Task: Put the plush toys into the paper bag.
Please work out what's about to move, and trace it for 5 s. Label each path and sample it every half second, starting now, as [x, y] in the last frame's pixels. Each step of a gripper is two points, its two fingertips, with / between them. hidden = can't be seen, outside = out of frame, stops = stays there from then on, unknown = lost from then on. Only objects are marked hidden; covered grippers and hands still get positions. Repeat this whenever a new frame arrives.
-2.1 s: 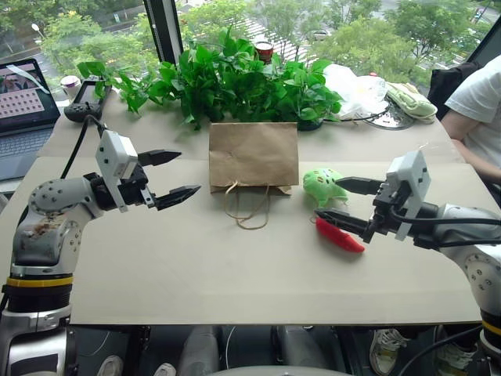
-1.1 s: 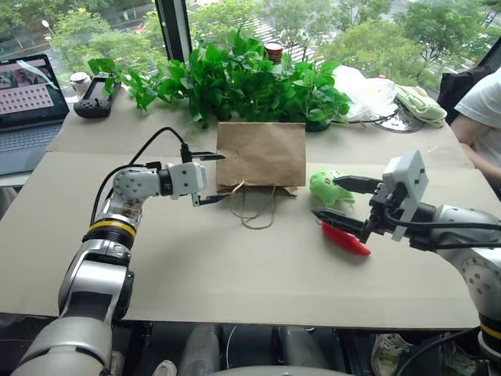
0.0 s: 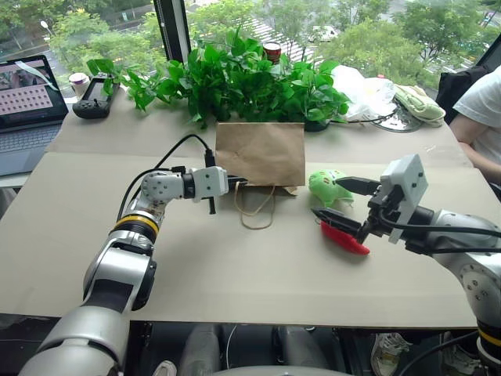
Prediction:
brown paper bag: [261, 157] [264, 159] [253, 172] [255, 172] [257, 165] stops
left gripper: [247, 180]/[247, 183] [255, 171]/[255, 174] [236, 157]/[236, 161] [243, 157]/[243, 161] [247, 148]/[247, 151] [246, 139]/[246, 143] [242, 141]/[242, 144] stops
right gripper: [334, 181]/[311, 208] [336, 183]/[312, 208] [324, 186]/[301, 211] [279, 197]/[276, 201] [272, 201]/[268, 205] [270, 204]/[267, 208] [279, 201]/[276, 205] [311, 189]/[301, 194] [337, 179]/[318, 189] [332, 181]/[318, 193] [329, 182]/[318, 194]

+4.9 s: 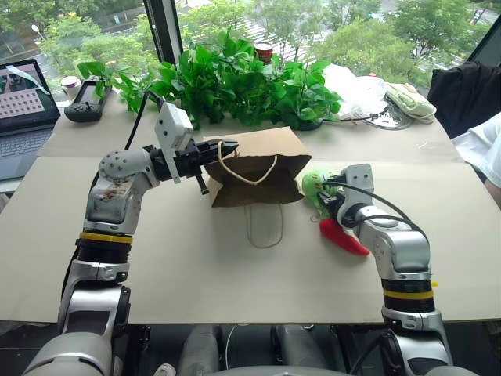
brown paper bag: [257, 168] [257, 167] [258, 167] [260, 167] [258, 165] [259, 158] [258, 160] [268, 157] [257, 162] [254, 162] [253, 162]
green plush toy: [322, 188] [331, 179] [352, 154] [317, 199] [280, 182] [277, 156] [287, 164] [307, 168] [304, 191] [300, 192] [298, 188]
left gripper: [239, 143]/[239, 145] [240, 144]/[240, 146] [240, 144]/[240, 146] [245, 143]/[245, 146] [249, 144]/[249, 147] stops
right gripper: [329, 183]/[318, 195] [338, 175]/[328, 186] [362, 155]/[354, 164] [326, 203]/[321, 209] [290, 181]/[283, 190] [286, 156]/[278, 161] [299, 159]/[282, 170] [327, 162]/[307, 169] [329, 181]/[307, 189] [311, 181]/[293, 200] [307, 184]/[297, 194]

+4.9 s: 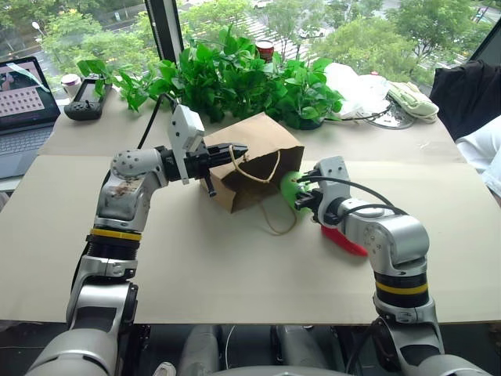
brown paper bag: [253, 161] [250, 163] [250, 163] [250, 163] [248, 163] [248, 165] [249, 168] [249, 171] stops
green plush toy: [298, 191] [300, 172] [297, 177] [291, 181] [270, 171] [265, 165] [263, 170] [259, 174] stops
red chili plush toy: [342, 235] [342, 235] [342, 235] [342, 235] [342, 235] [342, 235] [342, 235] [342, 235] [341, 235] [312, 212] [269, 204]
left gripper: [248, 146]/[248, 150] [248, 146]/[248, 150] [248, 147]/[248, 150] [249, 148]/[249, 152] [258, 157]/[258, 160] [263, 162]/[263, 165] [258, 165]/[258, 168] [252, 168]/[252, 171] stops
right gripper: [306, 186]/[297, 196] [311, 172]/[302, 179] [308, 177]/[300, 183] [301, 181]/[294, 187] [278, 169]/[272, 175] [276, 155]/[261, 169] [319, 173]/[296, 188] [346, 214]/[330, 231] [349, 235]/[342, 248] [322, 224]/[316, 230] [280, 215]/[274, 220]

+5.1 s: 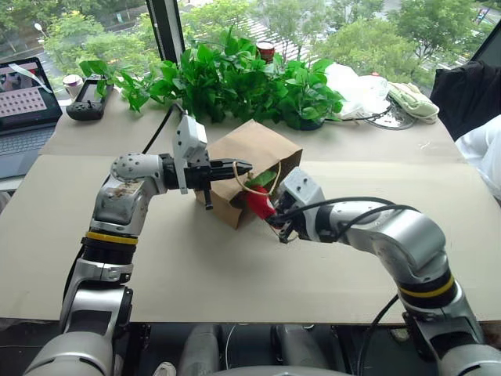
brown paper bag: [249, 172] [249, 172] [249, 168] [251, 170] [250, 171] [250, 171] [254, 166] [266, 167] [279, 171] stops
green plush toy: [259, 175] hidden hidden [258, 179] [258, 179] [258, 179] [265, 175] [275, 173] [279, 178] stops
red chili plush toy: [261, 204] hidden hidden [245, 204] [240, 202] [240, 202] [253, 196] hidden hidden hidden [265, 190]
left gripper: [252, 165]/[252, 168] [253, 165]/[253, 168] [253, 165]/[253, 168] [254, 167]/[254, 170] [254, 168]/[254, 171] [254, 168]/[254, 171] [258, 166]/[258, 169] [257, 154]/[258, 157] [246, 144]/[248, 147] [237, 147]/[243, 153] [216, 156]/[232, 167]
right gripper: [272, 214]/[266, 219] [237, 196]/[232, 202] [239, 171]/[227, 196] [254, 178]/[231, 201] [271, 217]/[263, 233] [272, 219]/[269, 222] [289, 209]/[286, 213] [299, 187]/[296, 191] [296, 166]/[293, 169] [309, 154]/[299, 165] [329, 141]/[306, 165]

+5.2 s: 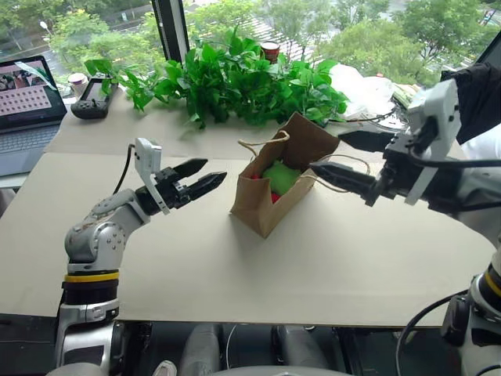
brown paper bag: [281, 175] [280, 173] [278, 170] [277, 167] [279, 161] [280, 159] [277, 146] [257, 179] [255, 201] [259, 217] [272, 208]
green plush toy: [280, 179] [278, 176] [275, 173] [273, 169] [273, 164] hidden hidden hidden hidden hidden hidden
red chili plush toy: [265, 190] [263, 187] [261, 184] [259, 180] [259, 174] hidden hidden hidden hidden hidden hidden
left gripper: [208, 160]/[227, 172] [219, 177]/[239, 196] [230, 184]/[250, 207] [241, 187]/[261, 213] [249, 179]/[269, 196] [254, 178]/[259, 183] [250, 168]/[253, 171] [223, 189]/[226, 192] [221, 205]/[223, 208] [225, 217]/[228, 220] [237, 211]/[239, 214]
right gripper: [337, 136]/[309, 164] [312, 162]/[297, 182] [291, 175]/[283, 186] [273, 185]/[270, 189] [268, 184]/[265, 187] [266, 185]/[264, 188] [289, 182]/[287, 185] [333, 177]/[332, 180] [343, 184]/[342, 186] [343, 193]/[342, 195] [343, 192]/[342, 194]

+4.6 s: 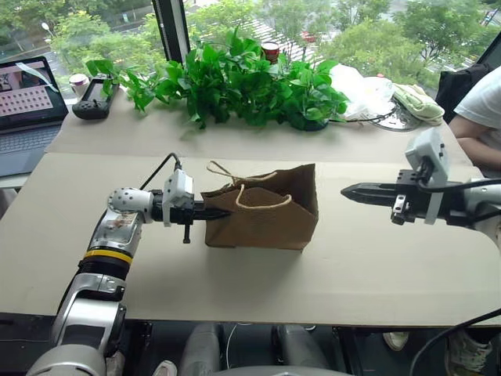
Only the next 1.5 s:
brown paper bag: [262, 209] [275, 208] stops
left gripper: [229, 211]/[232, 214] [239, 211]/[241, 215] [220, 194]/[221, 207] [202, 176]/[201, 200]

